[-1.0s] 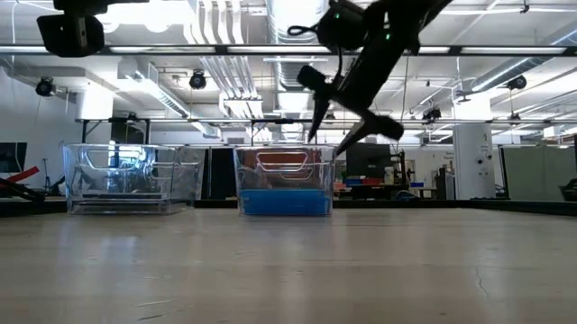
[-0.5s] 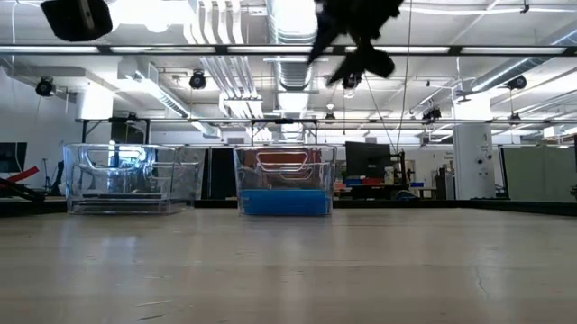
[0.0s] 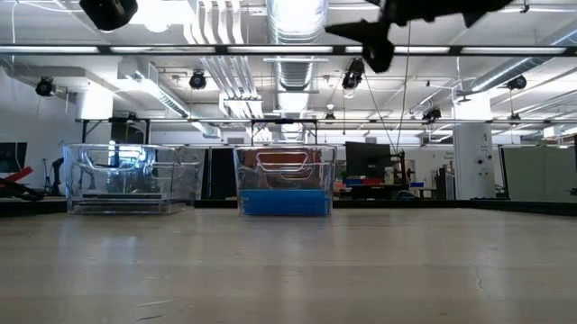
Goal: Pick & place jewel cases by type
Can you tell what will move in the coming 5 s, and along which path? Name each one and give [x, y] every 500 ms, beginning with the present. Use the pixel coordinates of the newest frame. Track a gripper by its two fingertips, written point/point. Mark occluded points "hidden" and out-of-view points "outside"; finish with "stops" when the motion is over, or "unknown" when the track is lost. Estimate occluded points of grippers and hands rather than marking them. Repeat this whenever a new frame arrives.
robot's left gripper: outside outside [130, 34]/[123, 19] [133, 82]/[127, 70] [147, 103]/[147, 92] [129, 89]/[121, 78] [126, 86]/[116, 74] stops
robot's right gripper: outside/[319, 25] outside/[386, 20] [412, 13]/[400, 43] [421, 31]/[407, 57] [435, 48]/[418, 71] [434, 56]/[418, 79] stops

